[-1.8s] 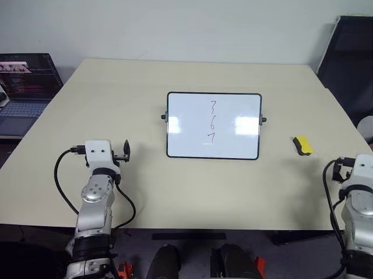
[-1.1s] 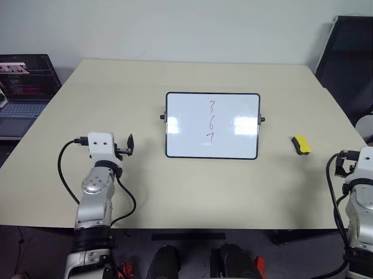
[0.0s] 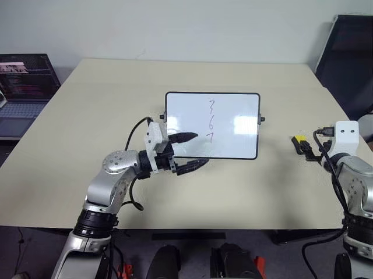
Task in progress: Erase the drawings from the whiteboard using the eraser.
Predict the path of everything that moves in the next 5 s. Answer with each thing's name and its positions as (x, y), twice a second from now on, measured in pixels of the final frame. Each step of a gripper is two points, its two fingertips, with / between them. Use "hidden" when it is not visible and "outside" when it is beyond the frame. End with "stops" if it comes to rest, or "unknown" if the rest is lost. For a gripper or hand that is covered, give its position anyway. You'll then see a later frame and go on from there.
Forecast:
yellow and black eraser: (302, 145) (302, 145) (302, 145) (302, 145) (303, 145) (306, 142) (304, 123) (273, 98) (243, 87) (226, 99) (219, 98)
left gripper: (198, 135)/(210, 160) (202, 142)/(211, 169) (204, 148)/(211, 176) (202, 149)/(210, 177) (203, 146)/(210, 174) (203, 141)/(211, 169) (193, 134)/(205, 158) (175, 127)/(194, 143) (171, 124)/(191, 139) (168, 120)/(189, 135) (167, 119)/(189, 135)
right gripper: (300, 141)/(323, 139) (293, 141)/(316, 138) (288, 141)/(309, 137) (289, 141)/(309, 137) (293, 140)/(309, 137) (297, 136)/(311, 135) (294, 119)/(309, 117) (264, 98)/(279, 92) (235, 89)/(249, 83) (219, 102)/(232, 95) (212, 102)/(224, 94)

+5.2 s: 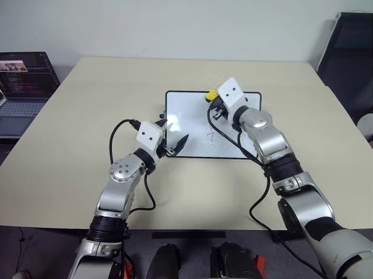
yellow and black eraser: (216, 98) (215, 100) (223, 92) (220, 93) (211, 105) (217, 105) (226, 92) (214, 99) (213, 104) (221, 97) (218, 102)
left gripper: (167, 119)/(189, 134) (164, 117)/(186, 132) (164, 116)/(186, 131) (163, 115)/(185, 128) stops
right gripper: (210, 102)/(221, 94) (209, 104)/(220, 95) (217, 96)/(228, 88) (214, 98)/(226, 89) (206, 110)/(216, 100) (212, 110)/(222, 100) (220, 97)/(231, 88) (209, 104)/(219, 94) (208, 110)/(218, 100) (216, 103)/(226, 93) (213, 107)/(223, 97)

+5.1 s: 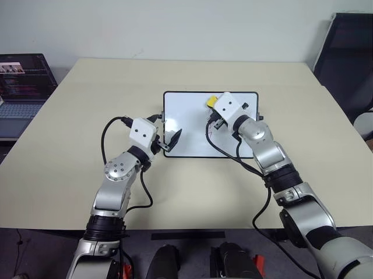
yellow and black eraser: (216, 103) (214, 110) (223, 100) (222, 103) (236, 114) (250, 127) (249, 131) (247, 128) (238, 115) (223, 101) (220, 102)
left gripper: (160, 115)/(182, 128) (159, 114)/(181, 128) (159, 114)/(181, 128) (159, 114)/(181, 128) (157, 117)/(180, 131) (156, 123)/(178, 137) (160, 126)/(182, 141) (168, 130)/(189, 145) (172, 135)/(192, 151) stops
right gripper: (212, 109)/(221, 99) (210, 116)/(220, 105) (218, 106)/(228, 95) (217, 108)/(227, 98) (230, 118)/(241, 109) (244, 130)/(254, 121) (243, 134)/(253, 125) (241, 131)/(251, 122) (232, 118)/(242, 109) (218, 105)/(228, 95) (215, 108)/(224, 97)

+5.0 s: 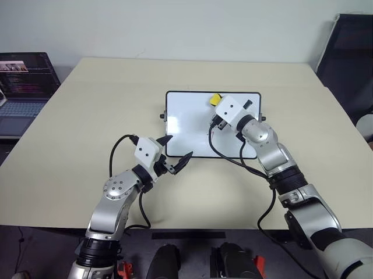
yellow and black eraser: (220, 102) (217, 114) (215, 125) (218, 120) (221, 108) (213, 121) (214, 128) (223, 130) (236, 140) (234, 134) (223, 121)
left gripper: (173, 135)/(193, 151) (169, 132)/(191, 147) (166, 132)/(187, 146) (165, 132)/(187, 146) (166, 131)/(187, 146) (165, 132)/(186, 146) (165, 132)/(187, 146) (169, 132)/(190, 147) (173, 131)/(195, 147) (174, 133)/(195, 149) (173, 137)/(194, 152)
right gripper: (215, 108)/(224, 97) (213, 119)/(221, 109) (212, 130)/(219, 119) (214, 126)/(221, 115) (216, 113)/(224, 103) (209, 126)/(217, 116) (210, 133)/(217, 122) (219, 135)/(227, 125) (231, 144)/(239, 134) (228, 137)/(237, 128) (218, 125)/(227, 116)

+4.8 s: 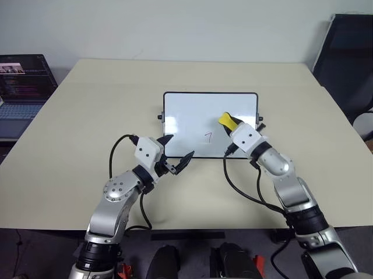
yellow and black eraser: (229, 123) (215, 120) (212, 131) (213, 146) (219, 131) (221, 129) (221, 137) (224, 139) (223, 122) (240, 133) (266, 129)
left gripper: (174, 135)/(195, 151) (172, 140)/(192, 155) (170, 141)/(191, 156) (167, 139)/(189, 153) (168, 136)/(189, 151) (168, 136)/(190, 152) (168, 137)/(189, 152) (167, 137)/(189, 152) (169, 137)/(190, 151) (159, 139)/(182, 153) (179, 137)/(198, 155)
right gripper: (223, 126)/(232, 117) (210, 125)/(219, 115) (208, 137)/(214, 126) (209, 151)/(214, 141) (214, 135)/(222, 125) (216, 133)/(223, 124) (216, 141)/(224, 132) (219, 143)/(227, 134) (217, 126)/(227, 117) (234, 136)/(245, 128) (259, 133)/(272, 125)

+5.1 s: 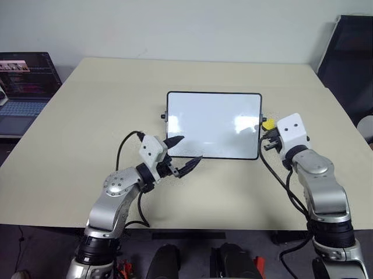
yellow and black eraser: (272, 127) (291, 139) (290, 145) (292, 146) (294, 146) (292, 148) (293, 148) (295, 148) stops
left gripper: (185, 137)/(203, 156) (208, 142)/(221, 167) (205, 143)/(218, 168) (203, 145)/(216, 170) (203, 144)/(217, 169) (203, 144)/(217, 169) stops
right gripper: (265, 131)/(277, 123) (283, 139)/(298, 135) (282, 145)/(297, 140) (284, 146)/(299, 141) (286, 145)/(301, 141) (284, 144)/(300, 142) (286, 144)/(301, 141) (287, 143)/(302, 141) (290, 143)/(305, 141) (284, 144)/(307, 139) (284, 142)/(307, 138)

